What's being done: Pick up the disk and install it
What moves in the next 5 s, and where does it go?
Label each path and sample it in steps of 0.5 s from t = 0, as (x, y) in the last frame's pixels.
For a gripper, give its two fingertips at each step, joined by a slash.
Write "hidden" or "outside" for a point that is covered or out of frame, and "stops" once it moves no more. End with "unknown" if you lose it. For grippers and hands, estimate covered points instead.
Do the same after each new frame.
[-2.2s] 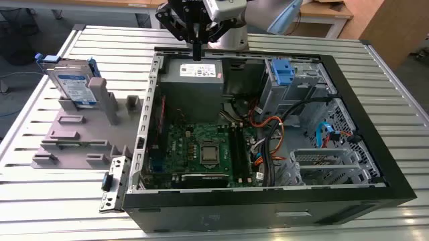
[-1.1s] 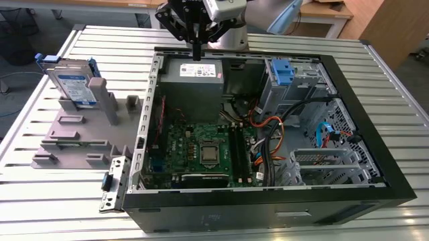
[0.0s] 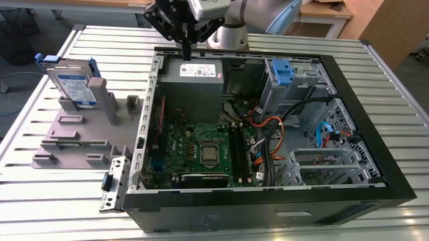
gripper: (183, 65)/(183, 65) (176, 65)/(176, 65) (168, 66)/(168, 66) (159, 66)/(159, 66) (149, 67)/(149, 67) (141, 68)/(141, 68) (132, 69)/(132, 69) (123, 70)/(123, 70) (117, 70)/(117, 70) (110, 71)/(110, 71) (102, 72)/(102, 72)

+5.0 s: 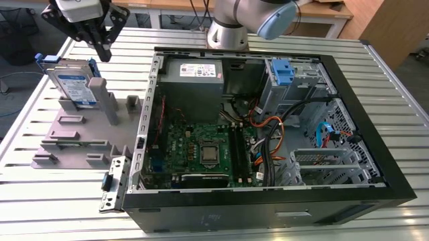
gripper: (102, 72)/(102, 72) (98, 73)/(98, 73) (96, 72)/(95, 72) (95, 69)/(95, 69) (88, 69)/(88, 69) (83, 69)/(82, 69) (79, 69)/(78, 69) (74, 70)/(74, 70) (72, 70)/(72, 70) stops

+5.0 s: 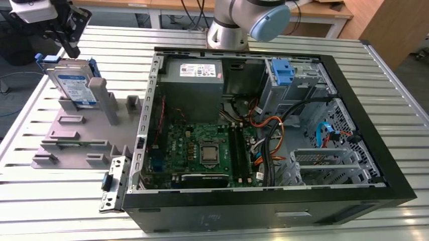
gripper: (71, 71)/(70, 71) (70, 70)/(70, 70) (69, 71)/(69, 71) (63, 71)/(63, 71) (60, 72)/(59, 72) stops

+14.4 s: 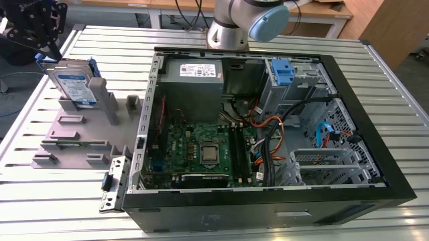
gripper: (51, 74)/(50, 74) (50, 74)/(50, 74) (50, 74)/(50, 75) (50, 74)/(50, 75) (51, 74)/(50, 75) (55, 74)/(55, 74) (58, 74)/(58, 74) (61, 74)/(61, 74) stops

